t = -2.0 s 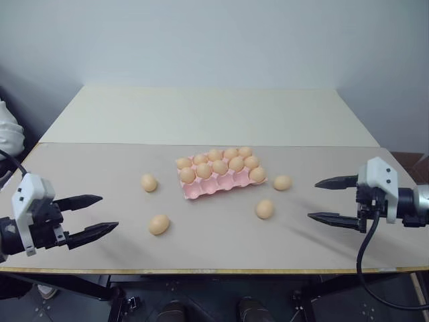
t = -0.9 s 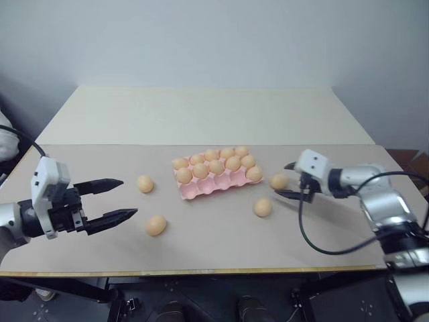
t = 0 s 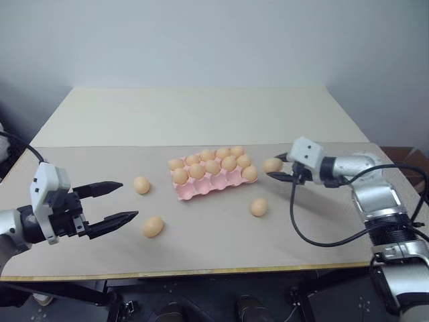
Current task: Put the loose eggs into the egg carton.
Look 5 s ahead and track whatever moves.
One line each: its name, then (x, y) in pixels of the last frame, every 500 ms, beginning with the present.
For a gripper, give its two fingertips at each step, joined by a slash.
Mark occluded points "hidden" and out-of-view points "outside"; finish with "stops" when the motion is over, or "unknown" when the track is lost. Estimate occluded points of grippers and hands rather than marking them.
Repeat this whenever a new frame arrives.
brown egg: (272, 166) (236, 166) (235, 178) (237, 178) (237, 178) (237, 178) (238, 178) hidden (237, 178) stops
brown egg: (259, 207) (260, 207) (260, 207) (261, 207) (261, 207) (261, 207) (262, 207) (232, 180) (221, 180) stops
left gripper: (123, 184)/(139, 212) (121, 187)/(137, 215) (115, 188)/(133, 215) (111, 188)/(129, 215) (112, 181)/(129, 209) (119, 179)/(134, 207) (119, 182)/(134, 210) (116, 184)/(134, 212) (115, 184)/(131, 213) (97, 188)/(114, 215) (101, 200)/(117, 228)
right gripper: (273, 158)/(266, 174) (239, 158)/(231, 173) (237, 159)/(226, 182) (281, 162)/(271, 189) (303, 178)/(294, 206) (275, 188)/(267, 217) (259, 196)/(253, 214) (228, 170)/(221, 186) (221, 161)/(208, 182) (282, 179)/(276, 208) (302, 190)/(299, 221)

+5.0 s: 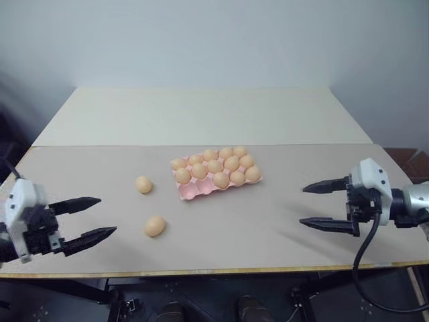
brown egg: (155, 226) (156, 225) (156, 212) (198, 176) (208, 180) stops
brown egg: (143, 184) (145, 184) (149, 182) hidden hidden (148, 184) (151, 182) (151, 182) (149, 181) (157, 170) (191, 178)
left gripper: (101, 200)/(117, 228) (157, 208)/(174, 229) (156, 202)/(172, 213) (199, 167)/(213, 179) (203, 157)/(219, 176) (155, 149)/(174, 170) (97, 189)/(117, 211) (112, 166)/(136, 178) (151, 172)/(169, 180) (164, 162)/(174, 169) (200, 162)/(213, 176)
right gripper: (302, 190)/(299, 221) (296, 187)/(293, 219) (296, 184)/(292, 216) (288, 178)/(282, 210) (287, 176)/(280, 209) stops

